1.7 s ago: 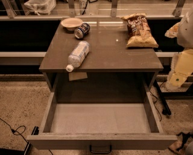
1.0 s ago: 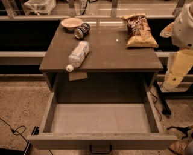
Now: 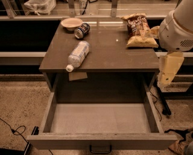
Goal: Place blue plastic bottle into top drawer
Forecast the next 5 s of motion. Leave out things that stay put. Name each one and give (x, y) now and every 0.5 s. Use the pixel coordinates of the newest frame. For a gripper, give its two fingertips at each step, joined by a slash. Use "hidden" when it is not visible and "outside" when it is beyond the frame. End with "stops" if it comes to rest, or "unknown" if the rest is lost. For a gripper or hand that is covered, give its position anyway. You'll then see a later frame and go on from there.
robot gripper with yellow fingers: (145, 35)/(162, 86) (137, 34)/(160, 83) (129, 33)/(158, 81) (122, 32)/(155, 77) (114, 30)/(152, 73) (102, 30)/(144, 67) (92, 33)/(135, 64) (86, 35)/(129, 61) (78, 36)/(121, 56) (71, 37)/(113, 52) (66, 38)/(107, 52)

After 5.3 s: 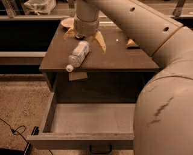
clear plastic bottle with blue label: (78, 55) (78, 55) (78, 55) (78, 55) (78, 55) (85, 54) (97, 51) (108, 56) (113, 62) (115, 66) (118, 75)
robot gripper with yellow fingers: (64, 38)/(104, 53) (63, 41)/(102, 55) (62, 43)/(100, 57) (64, 47)/(97, 59) (70, 54)/(88, 61) (76, 52)/(91, 59) (87, 49)/(101, 57) (99, 53)/(112, 63) (106, 59)/(116, 69) (107, 62)/(117, 73) (112, 72)/(120, 83)

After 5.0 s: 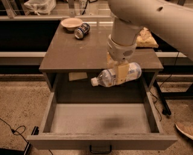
clear plastic bottle with blue label: (118, 75) (118, 82) (114, 89) (108, 98) (103, 104) (98, 110) (95, 113) (92, 115) (91, 114) stops
robot gripper with yellow fingers: (112, 72)/(120, 83) (113, 79)/(120, 90) (109, 85)/(116, 96) (104, 93)/(110, 105) (99, 100)/(104, 111) (94, 106)/(99, 117) (91, 109)/(95, 121) (89, 111)/(93, 122) (87, 110)/(91, 121) (86, 104)/(93, 124) (85, 96)/(96, 127)

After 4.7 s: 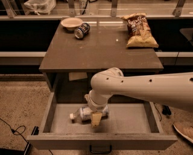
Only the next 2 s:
robot gripper with yellow fingers: (85, 98)/(95, 127) (85, 95)/(96, 128) (83, 89)/(97, 124) (83, 82)/(98, 119) (84, 73)/(104, 117)

